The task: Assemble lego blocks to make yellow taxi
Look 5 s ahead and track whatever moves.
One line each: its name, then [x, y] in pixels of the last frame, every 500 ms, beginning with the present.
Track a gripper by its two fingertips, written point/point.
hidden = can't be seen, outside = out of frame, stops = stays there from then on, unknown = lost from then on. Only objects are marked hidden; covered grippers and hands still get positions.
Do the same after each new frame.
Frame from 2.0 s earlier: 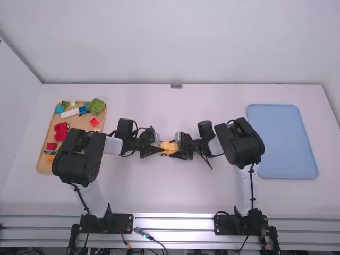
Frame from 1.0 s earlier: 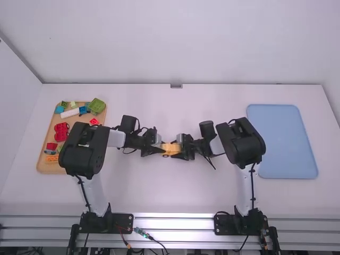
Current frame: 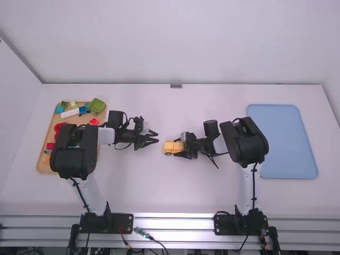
robot's left gripper: [159, 136]/[159, 140] [173, 148]/[173, 148] [173, 148]/[173, 148] [173, 152]/[173, 152] [169, 143]/[169, 143] [166, 142]/[166, 142] [168, 144]/[168, 144] [173, 146]/[173, 146] [175, 145]/[175, 145] [173, 143]/[173, 146] [123, 106]/[141, 120]

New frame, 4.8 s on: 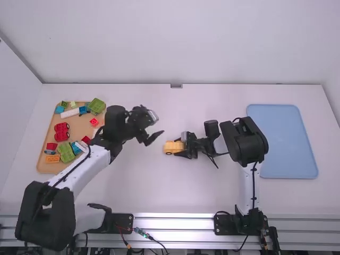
robot's left gripper: [150, 112]/[162, 131] [93, 111]/[115, 116] [56, 133]/[76, 120] [69, 152]/[81, 134] [49, 169]/[53, 148] [53, 165]/[57, 145] [53, 168]/[57, 150] [54, 168]/[57, 151] [53, 168]/[56, 153] stops
robot's right gripper: [174, 153]/[175, 142] [175, 156]/[176, 137] [184, 146]/[192, 129] [186, 137]/[197, 118] [185, 138]/[195, 119] [185, 138]/[196, 120] stops

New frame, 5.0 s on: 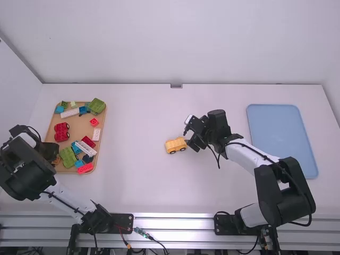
flat orange-yellow lego brick: [53, 160] [53, 161] hidden hidden hidden hidden [144, 110] [147, 116] [154, 119] [157, 117] [157, 116]
robot's left gripper: [54, 166]/[57, 154] [56, 167]/[59, 156] [56, 166]/[59, 157] [56, 165]/[58, 159] [57, 156]/[58, 150] [85, 113]/[90, 109] [138, 112]/[142, 114] [148, 122]/[151, 124] [155, 122]/[156, 125] [160, 120]/[161, 124] [159, 119]/[161, 123]
robot's right gripper: [186, 140]/[196, 122] [186, 140]/[196, 122] [186, 140]/[196, 122] [186, 140]/[196, 122] [185, 136]/[196, 118] [175, 126]/[186, 109] [175, 114]/[177, 96] [164, 123]/[159, 109] [160, 124]/[156, 111] [157, 120]/[156, 113] [157, 117]/[156, 115]

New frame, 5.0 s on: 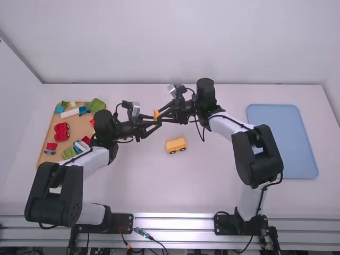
flat orange-yellow lego brick: [157, 116] [157, 116] [189, 97] [200, 108] [201, 122] hidden hidden [208, 143] stops
robot's left gripper: [159, 119]/[161, 123] [156, 115]/[163, 126] [155, 124]/[164, 131] [148, 113]/[160, 122] [146, 117]/[157, 131] [146, 119]/[157, 133] [146, 118]/[158, 131] [155, 129]/[162, 148] [167, 138]/[172, 158] [176, 136]/[181, 153] [170, 138]/[178, 155]
robot's right gripper: [157, 117]/[156, 115] [157, 117]/[156, 114] [188, 96]/[188, 93] [200, 108]/[203, 107] [206, 132]/[206, 128] [207, 147]/[207, 142] [208, 155]/[207, 136] [211, 138]/[214, 118] [205, 144]/[209, 125] stops

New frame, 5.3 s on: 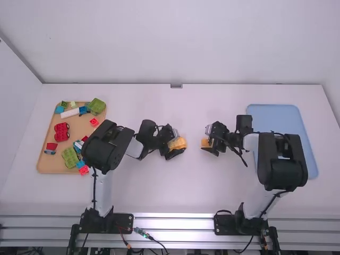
robot's left gripper: [177, 134]/[183, 151] [174, 139]/[180, 157] [177, 138]/[182, 151] [177, 140]/[181, 150] [179, 144]/[181, 154] [178, 145]/[178, 156] [176, 144]/[177, 155] stops
robot's right gripper: [202, 148]/[206, 128] [203, 148]/[208, 128] [202, 148]/[206, 130] [204, 147]/[208, 130] [204, 149]/[205, 134] [205, 145]/[207, 131] [205, 145]/[207, 135] [205, 145]/[207, 136] [206, 144]/[207, 139] [205, 145]/[206, 137] [205, 142]/[207, 135]

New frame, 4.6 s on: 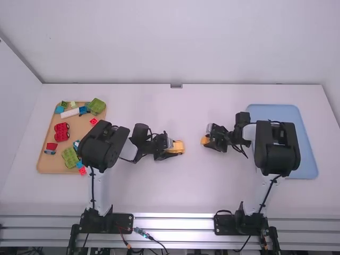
flat orange-yellow lego brick: [208, 141] [208, 140] [207, 142] [203, 142] [196, 141] [189, 143] [182, 144] [181, 144] [180, 144] stops
robot's right gripper: [205, 145]/[206, 137] [205, 143]/[207, 137] [205, 143]/[207, 138] [202, 145]/[203, 140] [191, 145]/[191, 139] [184, 146]/[183, 140] [177, 146]/[176, 141] [177, 149]/[176, 143] [174, 147]/[173, 142] [177, 149]/[176, 144] [174, 150]/[173, 145]

